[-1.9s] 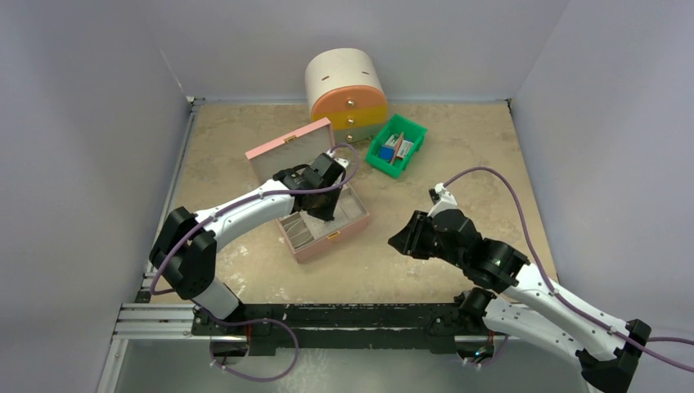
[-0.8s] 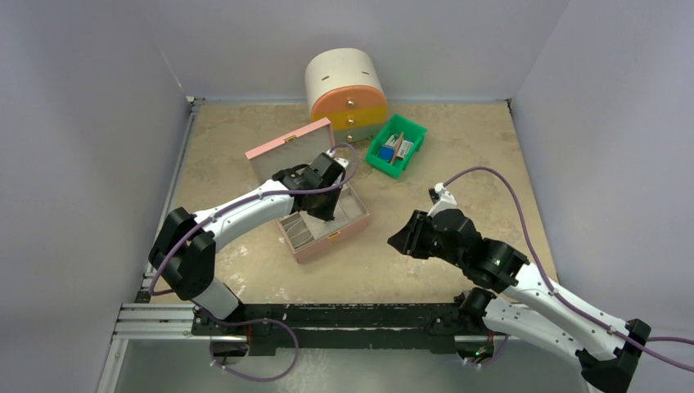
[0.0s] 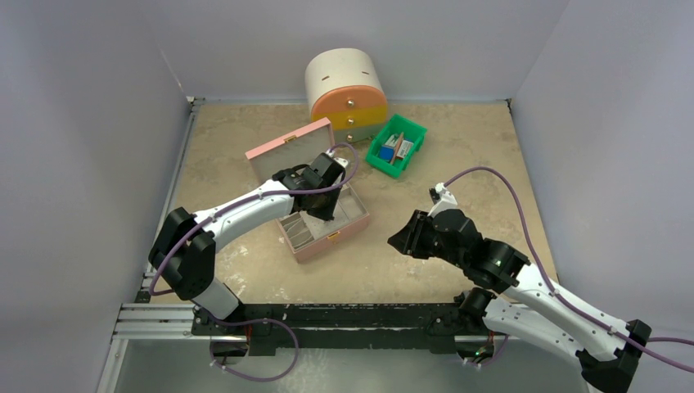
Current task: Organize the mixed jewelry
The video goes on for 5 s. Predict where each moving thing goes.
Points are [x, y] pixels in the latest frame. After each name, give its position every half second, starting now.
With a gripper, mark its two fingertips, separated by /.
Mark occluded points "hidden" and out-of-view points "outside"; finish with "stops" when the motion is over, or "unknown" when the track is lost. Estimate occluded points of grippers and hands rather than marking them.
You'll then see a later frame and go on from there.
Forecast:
robot's left gripper: [328, 216]/[331, 217] [328, 216]/[330, 217] [327, 217]/[330, 218] [328, 217]/[331, 218] [327, 217]/[332, 219] [327, 216]/[333, 219] [322, 195]/[330, 197] [273, 174]/[288, 176] [213, 174]/[240, 169] [205, 162]/[236, 155] [211, 150]/[238, 143]
robot's right gripper: [389, 240]/[396, 240] [389, 240]/[396, 240] [389, 240]/[396, 241] [389, 239]/[396, 240] [389, 240]/[397, 241] [388, 240]/[397, 242] [383, 237]/[393, 236] [388, 211]/[399, 209] [399, 207]/[411, 205] [392, 228]/[404, 227] [383, 239]/[392, 238]

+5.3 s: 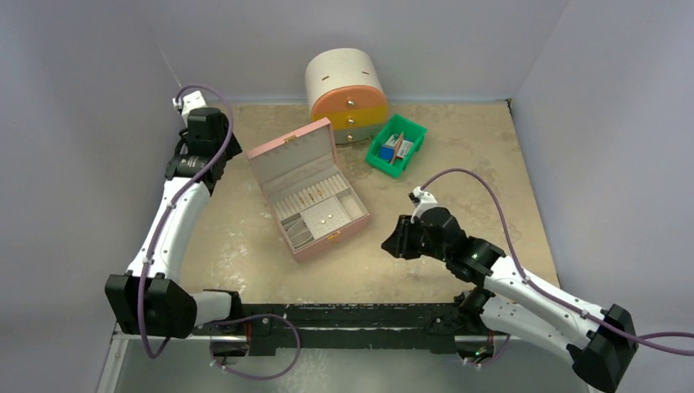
pink jewelry box with hinged lid: [309, 191] [309, 192] [311, 195] [319, 210] stops
robot's left gripper: [212, 151]/[229, 143] [243, 148]/[250, 145] [258, 155]/[261, 153] [274, 184]/[276, 183] [294, 202]/[295, 201] [309, 221]/[310, 221] [318, 222]/[319, 222] stops
robot's right gripper: [382, 245]/[388, 244] [383, 255]/[383, 255] [382, 256]/[382, 256] [386, 248]/[386, 248] [374, 228]/[374, 228] [346, 217]/[346, 217] [332, 221]/[332, 221] [329, 222]/[329, 222] [330, 224]/[330, 224] stops

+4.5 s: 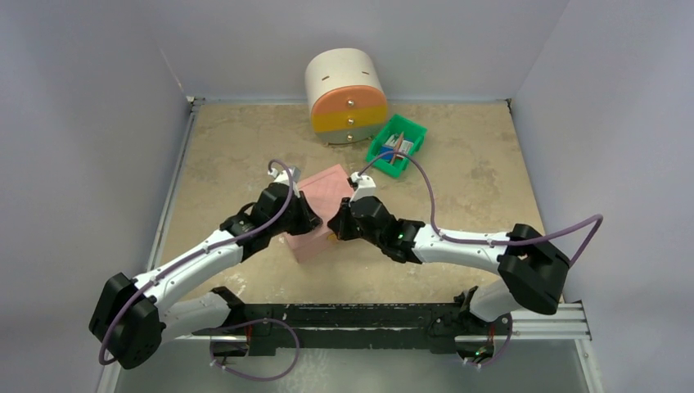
pink jewelry box with hinged lid: [321, 212] [321, 212] [321, 212] [321, 212] [321, 212] [321, 212] [321, 212] [321, 212] [313, 216] [299, 225] [299, 225]
robot's left gripper: [320, 226]/[321, 226] [320, 226]/[321, 225] [319, 224]/[320, 223] [293, 190]/[303, 188] [247, 195]/[277, 188] [246, 220]/[276, 211] [252, 223]/[282, 214] [247, 213]/[277, 206] [251, 208]/[282, 203] [259, 206]/[289, 202] [258, 199]/[289, 196]
robot's right gripper: [331, 228]/[331, 228] [329, 228]/[329, 228] [335, 240]/[335, 240] [340, 222]/[348, 219] [362, 192]/[393, 187] [360, 196]/[386, 193] [349, 205]/[372, 203] [342, 208]/[361, 207] [337, 210]/[354, 212] [335, 213]/[356, 213] [396, 203]/[426, 203]

